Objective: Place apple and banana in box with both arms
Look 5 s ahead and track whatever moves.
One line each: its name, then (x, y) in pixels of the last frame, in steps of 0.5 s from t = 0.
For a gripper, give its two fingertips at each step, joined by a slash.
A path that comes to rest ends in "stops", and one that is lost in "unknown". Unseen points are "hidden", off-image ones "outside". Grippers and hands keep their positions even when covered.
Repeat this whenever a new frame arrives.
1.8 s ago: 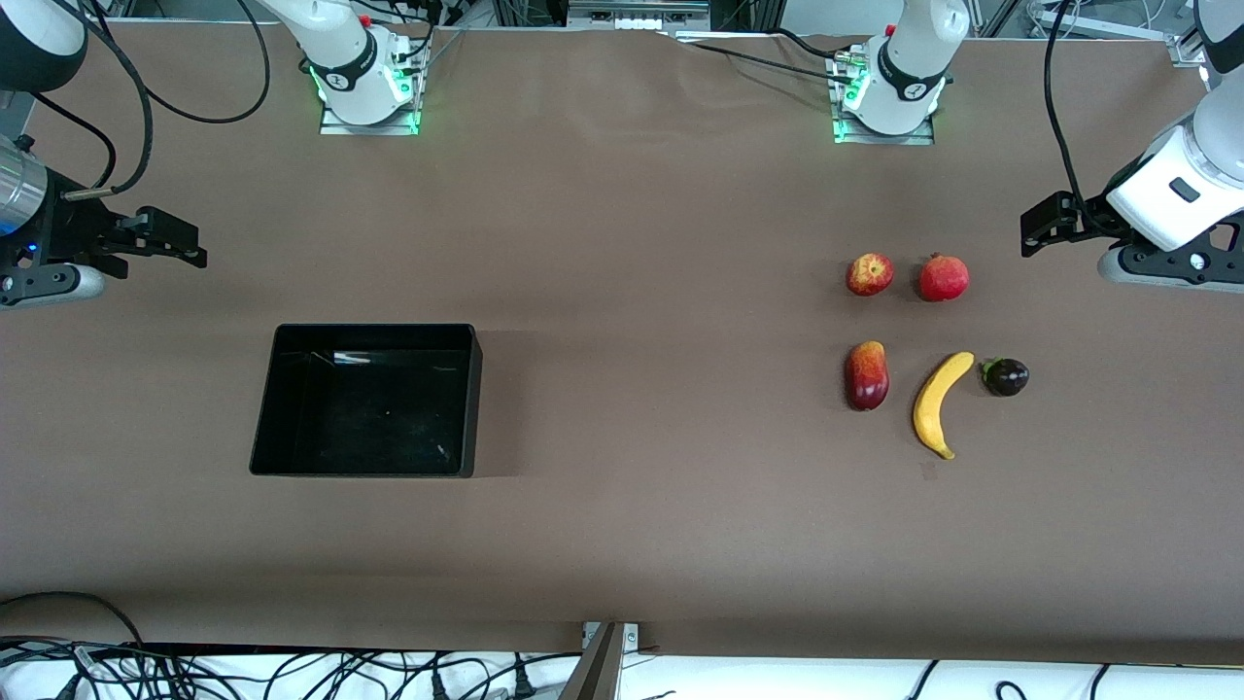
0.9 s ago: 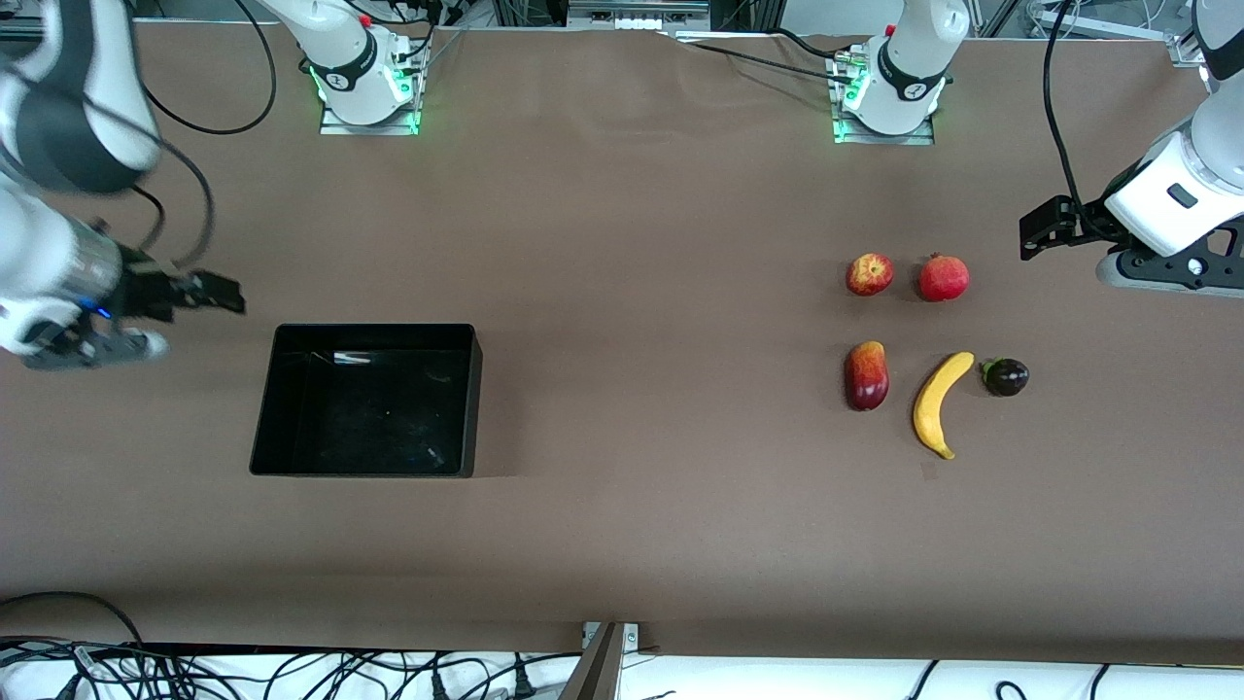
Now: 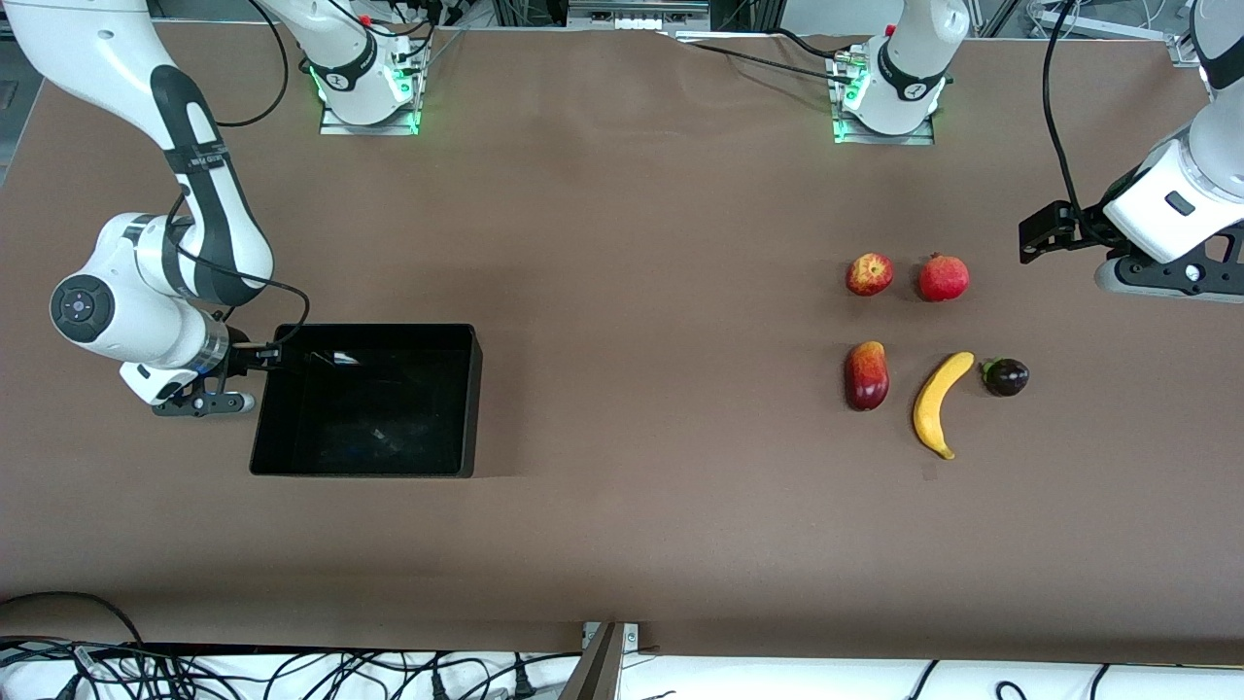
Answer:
black box: (367, 399) (364, 400) (362, 401) (477, 410) (624, 391) (725, 371) stops
robot's left gripper: (1024, 257)/(1103, 263) (1027, 262)/(1107, 268) (1027, 263)/(1107, 269) (1025, 263)/(1106, 269) (1025, 263)/(1105, 270) (1023, 266)/(1103, 272) (1015, 269)/(1093, 275) (942, 278)/(1005, 285) (850, 276)/(904, 275) (851, 280)/(901, 280) (856, 287)/(891, 286)
robot's right gripper: (245, 369)/(297, 366) (271, 367)/(293, 366) (281, 369)/(283, 368) (356, 389)/(357, 389) (559, 349)/(560, 348) (621, 337)/(622, 337) (617, 338)/(619, 338) (591, 355)/(620, 353) (438, 370)/(503, 370) (314, 308)/(386, 305) (213, 256)/(285, 253)

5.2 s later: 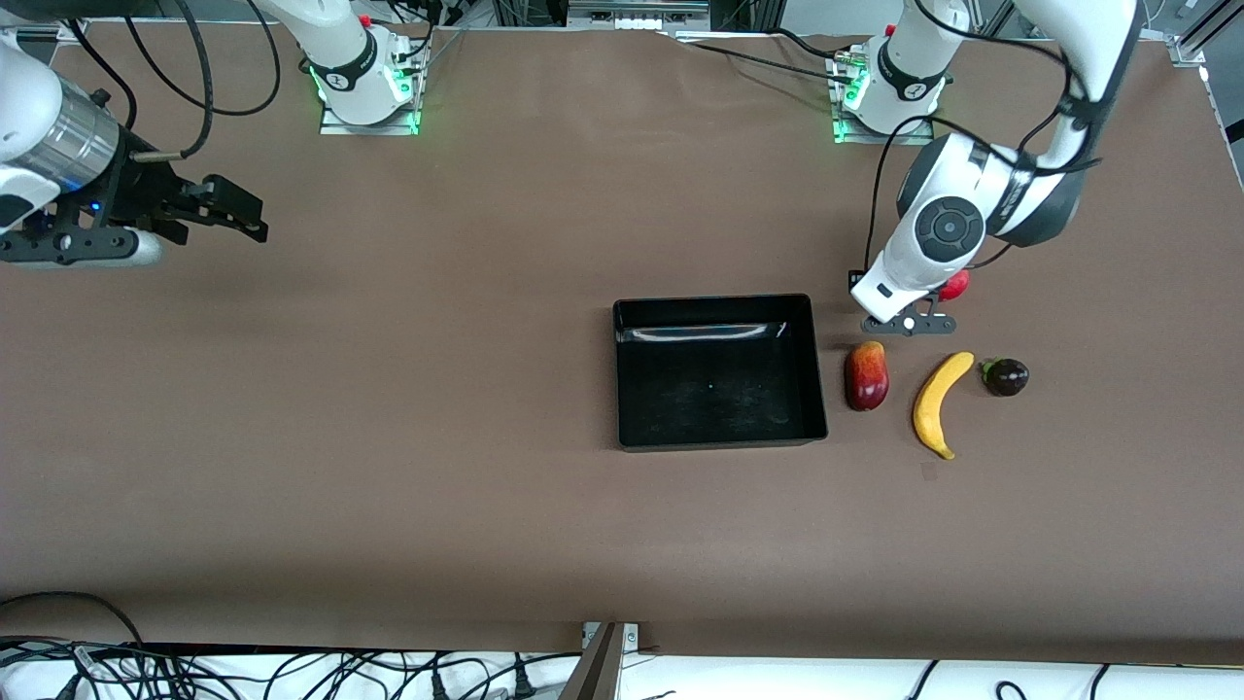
robot's left gripper: (864, 292)/(903, 291) (799, 324)/(838, 321) (745, 340)/(780, 333) (738, 339)/(779, 330) (800, 352)/(857, 344) (911, 385)/(967, 401) (908, 393)/(951, 411) (929, 394)/(947, 402) (879, 369)/(901, 376) (698, 357)/(718, 360) (667, 370)/(691, 373)
robot's right gripper: (189, 237)/(262, 235) (186, 240)/(260, 236) (183, 250)/(256, 246) (171, 254)/(246, 252) (164, 268)/(240, 267) stops

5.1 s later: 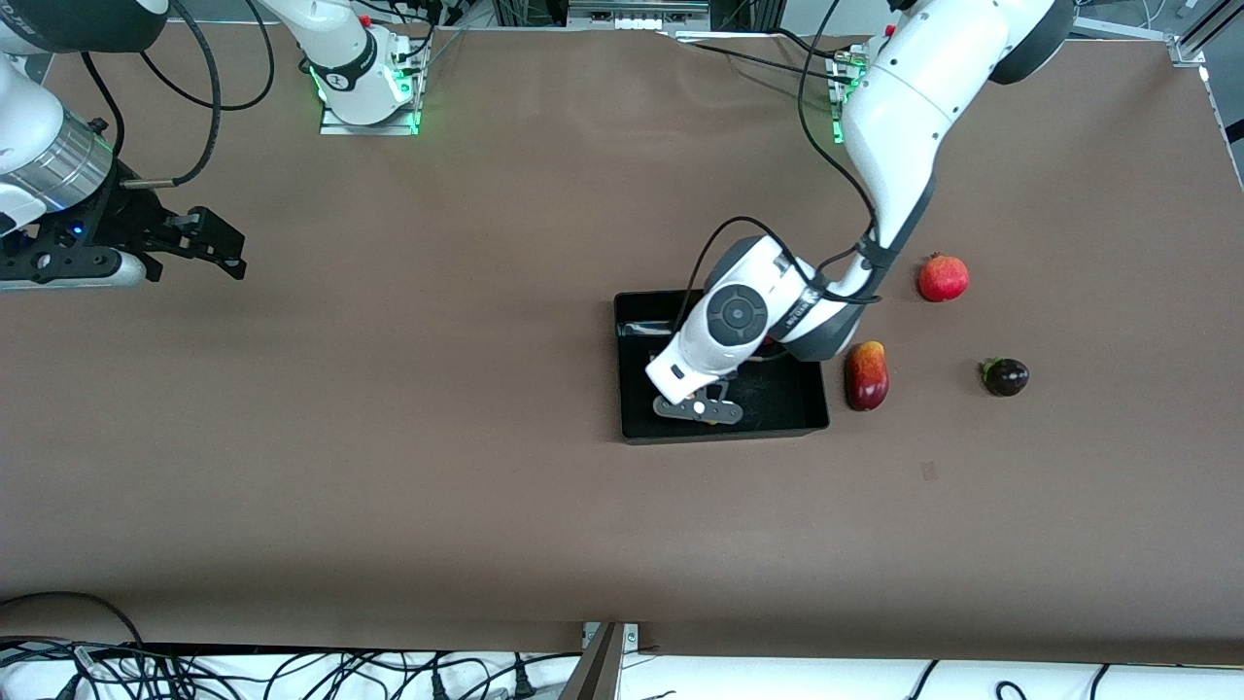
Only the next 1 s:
robot's left gripper: (668, 375)/(697, 378) (747, 365)/(810, 364) (927, 308)/(1005, 320)

